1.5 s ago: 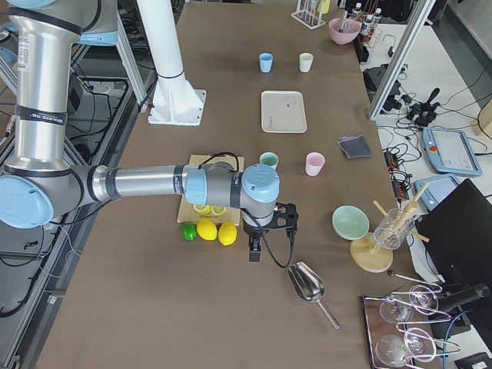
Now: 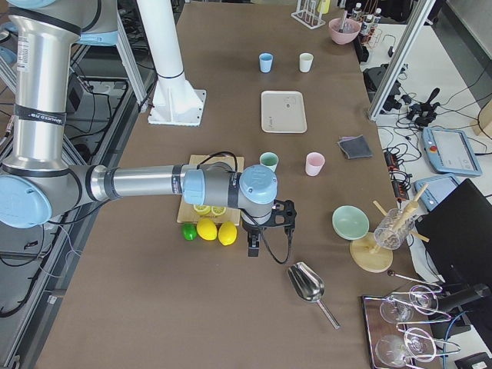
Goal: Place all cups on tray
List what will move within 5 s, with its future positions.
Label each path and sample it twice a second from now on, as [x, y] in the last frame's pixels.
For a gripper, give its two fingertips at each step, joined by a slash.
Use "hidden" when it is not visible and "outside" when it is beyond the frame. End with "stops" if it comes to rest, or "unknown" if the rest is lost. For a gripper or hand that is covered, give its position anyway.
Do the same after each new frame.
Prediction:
robot's left gripper: outside outside outside outside/[280, 2] [288, 9]/[285, 14] [284, 23]/[283, 28] [270, 39]/[270, 46] [267, 47]/[266, 53] [267, 49]/[266, 56] [264, 55]/[263, 60] [265, 58]/[265, 58]
robot's right gripper: [254, 223]/[253, 250] [253, 223]/[252, 251] [251, 224]/[250, 251] [253, 216]/[253, 243] [257, 208]/[258, 235] [257, 207]/[259, 234] [265, 197]/[264, 223] [270, 186]/[268, 210] stops

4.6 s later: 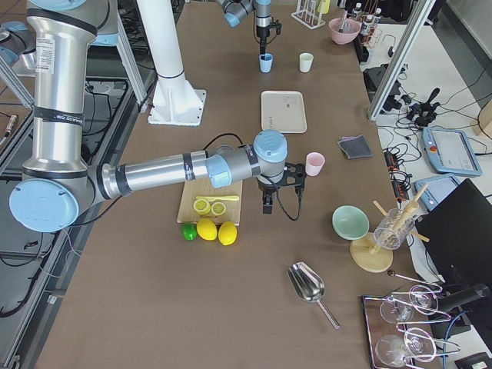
blue cup: [266, 62] [266, 61] [273, 62] hidden hidden hidden hidden [278, 95] [278, 95] hidden hidden
green cup: hidden hidden hidden hidden hidden [268, 164] [268, 164] [268, 164] [268, 164] [270, 152] [272, 140]
robot's left gripper: [264, 56]/[263, 60] [266, 57]/[266, 57] [276, 53]/[276, 53] [273, 68]/[273, 69] [270, 84]/[270, 84] [275, 90]/[275, 90] [282, 83]/[283, 87] [283, 77]/[287, 85] [283, 77]/[287, 85] [292, 66]/[296, 73] [314, 45]/[316, 53]
robot's right gripper: [269, 186]/[268, 209] [269, 184]/[267, 208] [268, 178]/[267, 201] [272, 157]/[271, 176] [271, 144]/[269, 162] [270, 142]/[268, 159] [272, 144]/[269, 161] [271, 151]/[268, 168] [270, 159]/[267, 173] [268, 162]/[267, 163] [271, 144]/[271, 145]

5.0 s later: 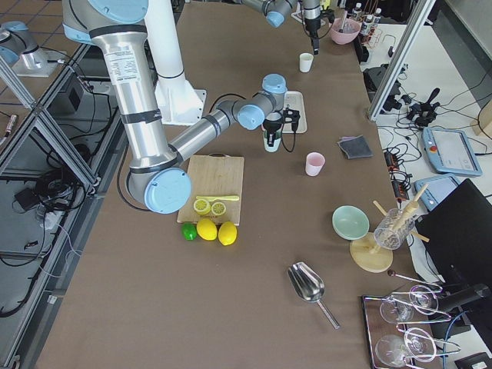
cream cup: [306, 62] [306, 62] [306, 62] [306, 62] [306, 62] hidden hidden hidden [314, 56] [305, 74] [296, 93]
green cup: [271, 141] [278, 127] [285, 114] [283, 113] [279, 113] stops
robot's left gripper: [313, 46]/[315, 54] [321, 39]/[321, 48] [318, 40]/[318, 49] [316, 43]/[315, 52] [311, 50]/[309, 58] [307, 51]/[306, 58] [306, 55]/[305, 59] [307, 55]/[307, 56] [313, 51]/[313, 51] [298, 81]/[298, 81] [293, 92]/[293, 92]
robot's right gripper: [271, 145]/[271, 146] [279, 126]/[279, 126] [286, 117]/[285, 118] [278, 114]/[278, 115] [280, 108]/[278, 115] [290, 96]/[286, 111] [297, 96]/[293, 112] [304, 99]/[300, 115] [307, 117]/[305, 133] [312, 149]/[313, 166] [315, 163]/[316, 182]

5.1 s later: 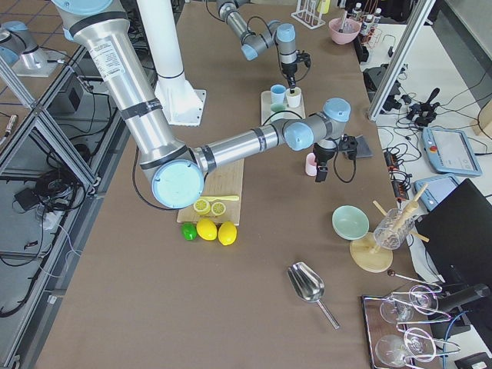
pink cup: [314, 164] [314, 164] [314, 164] [315, 159] [317, 144] [319, 129] [312, 119] [302, 115] [294, 112] stops
robot's left gripper: [292, 92]/[292, 93] [291, 90]/[291, 92] [291, 76]/[293, 84] [295, 59]/[297, 68] [298, 54]/[300, 63] [304, 44]/[306, 53] [308, 35]/[307, 44] [311, 27]/[309, 36] [311, 20]/[310, 29] [310, 11]/[309, 19] [300, 10]/[298, 19]
robot's right gripper: [317, 163]/[318, 181] [322, 157]/[322, 174] [316, 157]/[315, 174] [311, 162]/[311, 176] [313, 161]/[313, 162] [318, 134]/[318, 134] [304, 116]/[304, 116] [293, 112]/[293, 113] [302, 101]/[300, 108] [316, 107]/[315, 122] [295, 158]/[299, 177]

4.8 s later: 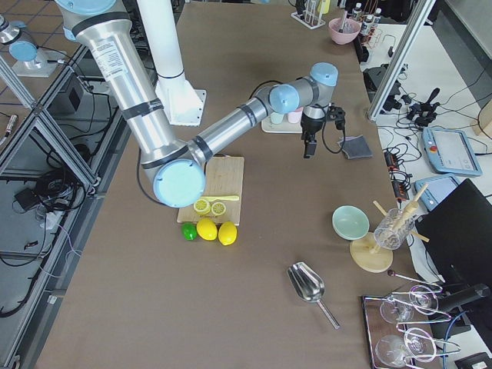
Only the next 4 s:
robot's left gripper: [304, 10]/[302, 19] [292, 1]/[290, 9] outside outside outside stops
robot's right gripper: [305, 138]/[307, 155] [279, 194]/[284, 216] [259, 218]/[261, 244] [257, 222]/[258, 249] [256, 222]/[256, 249] [257, 221]/[258, 247] [256, 222]/[256, 248] stops

